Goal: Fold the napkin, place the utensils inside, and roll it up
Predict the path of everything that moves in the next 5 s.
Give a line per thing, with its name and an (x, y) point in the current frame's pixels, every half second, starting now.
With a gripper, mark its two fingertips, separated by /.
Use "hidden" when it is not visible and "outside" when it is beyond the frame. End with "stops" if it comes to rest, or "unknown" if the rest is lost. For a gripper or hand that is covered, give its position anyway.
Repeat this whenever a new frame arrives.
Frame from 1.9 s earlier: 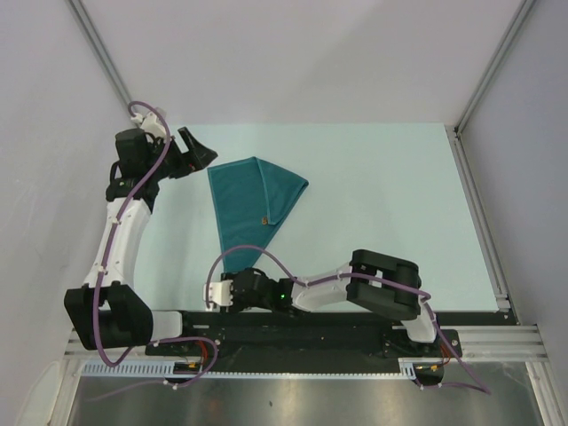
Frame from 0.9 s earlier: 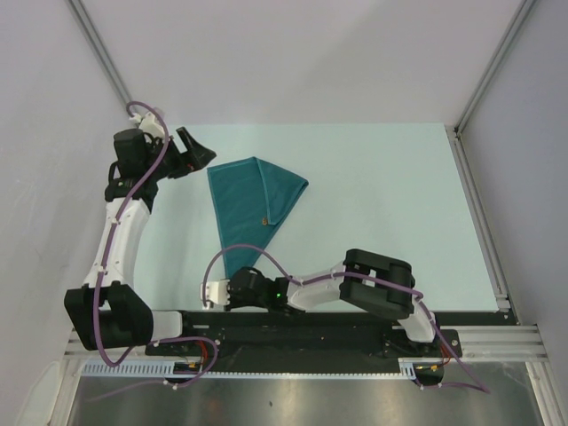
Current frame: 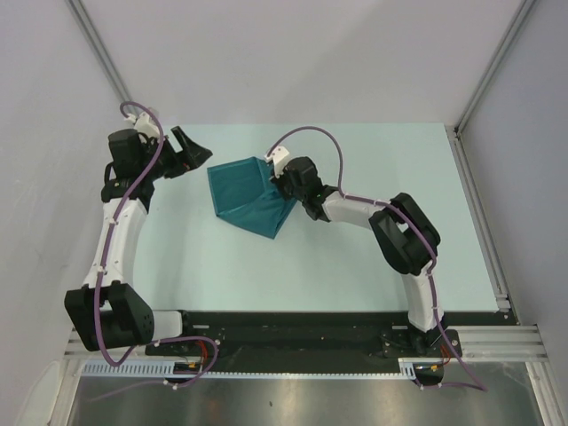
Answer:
teal napkin: (255, 195) (256, 193) (256, 192) (256, 191) (256, 190) (257, 190) (257, 190) (257, 190) (258, 190) (266, 191) (296, 201)
robot's right gripper: (277, 182)/(277, 182) (289, 175)/(289, 175) (295, 172)/(295, 172) (301, 167)/(301, 167) (305, 167)/(305, 167) (297, 170)/(314, 164) (307, 171)/(322, 169) (301, 181)/(313, 179) (305, 179)/(308, 179) (312, 187)/(312, 187) (340, 216)/(340, 216)

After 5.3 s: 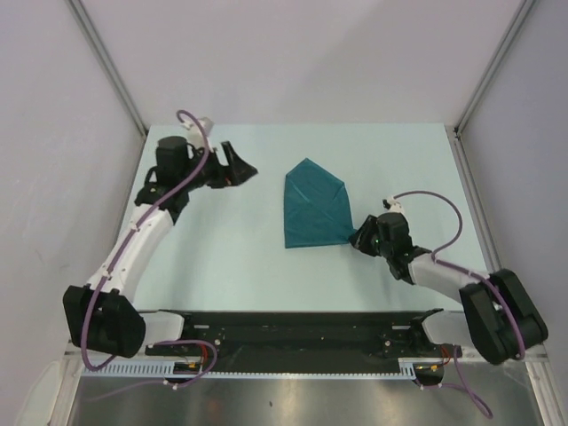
robot's left gripper: (235, 172)/(255, 170) (258, 230)/(277, 226) (271, 240)/(285, 236) (280, 243)/(292, 240) (286, 242)/(289, 241) (285, 242)/(285, 242) (282, 241)/(286, 240) (280, 241)/(289, 238) stops
robot's right gripper: (350, 237)/(355, 240) (360, 232)/(375, 238) (352, 233)/(365, 237) (353, 233)/(365, 237) (353, 235)/(365, 240) (353, 236)/(365, 241) (349, 237)/(361, 242) (349, 231)/(359, 236) (348, 234)/(352, 236) (344, 233)/(347, 234) (345, 235)/(345, 235)

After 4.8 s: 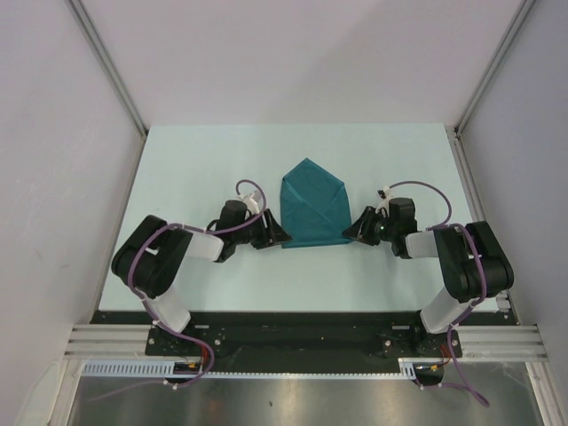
teal napkin: (314, 208) (315, 208) (314, 208) (312, 211) (311, 213) (310, 214) (308, 214) (306, 213) stops
robot's left gripper: (281, 241)/(290, 237) (284, 240)/(292, 237) (292, 242)/(292, 242) (292, 245)/(292, 245) (290, 246)/(290, 246) (288, 247)/(288, 247) (281, 246)/(281, 246) (278, 244)/(278, 244) (277, 243)/(277, 243) (260, 235)/(273, 224) (242, 235)/(261, 228)
robot's right gripper: (343, 232)/(347, 234) (345, 236)/(345, 236) (344, 237)/(344, 237) (336, 221)/(355, 219) (297, 256)/(314, 239) (280, 265)/(292, 245) (288, 249)/(302, 233) (298, 248)/(305, 239) (300, 249)/(301, 248) (296, 244)/(296, 244) (292, 238)/(292, 238)

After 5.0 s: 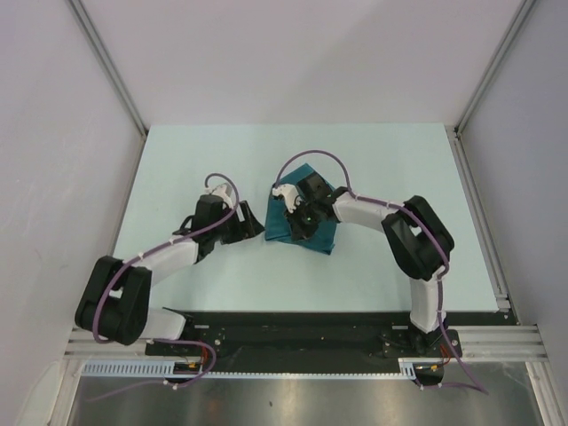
robot's left gripper: (243, 234)/(263, 228) (249, 227)/(271, 232) (262, 228)/(282, 240) (266, 224)/(284, 236) (276, 231)/(280, 234) (277, 228)/(277, 228) stops
robot's right gripper: (293, 239)/(293, 239) (294, 241)/(294, 241) (295, 241)/(295, 241) (296, 241)/(296, 241) (296, 241)/(296, 241) (303, 238)/(309, 237) (311, 242)/(322, 232) (309, 248)/(321, 233) (315, 242)/(326, 229) (323, 242)/(331, 233) (328, 236)/(332, 232)

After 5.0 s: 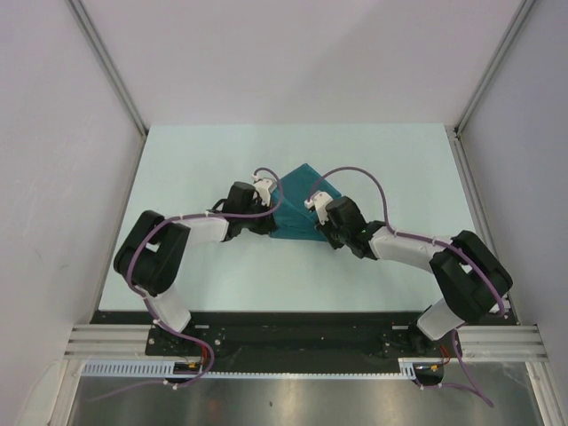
robot's left gripper: (276, 227)/(276, 227) (277, 226)/(277, 226) (277, 226)/(277, 226) (277, 226)/(277, 226) (277, 226)/(277, 226) (277, 226)/(277, 226) (278, 225)/(278, 225) (266, 213)/(281, 216) (262, 217)/(280, 219) (263, 217)/(279, 216) (267, 217)/(278, 215)
robot's right gripper: (328, 236)/(332, 232) (327, 230)/(334, 225) (328, 229)/(347, 222) (328, 236)/(348, 230) (329, 231)/(347, 229) (331, 224)/(345, 224) (334, 222)/(339, 222) stops

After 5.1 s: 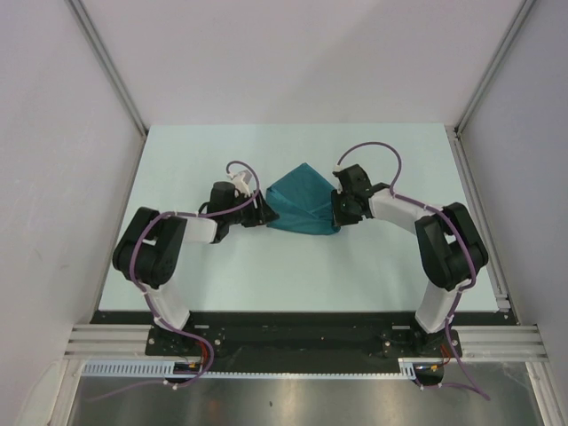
robot's right gripper: (334, 224)/(338, 224) (333, 224)/(338, 223) (332, 223)/(338, 222) (322, 209)/(338, 206) (313, 218)/(323, 214) (318, 227)/(328, 224) (324, 227)/(334, 225) (322, 225)/(334, 222) (319, 217)/(330, 214) (321, 220)/(332, 217) (320, 228)/(332, 225)

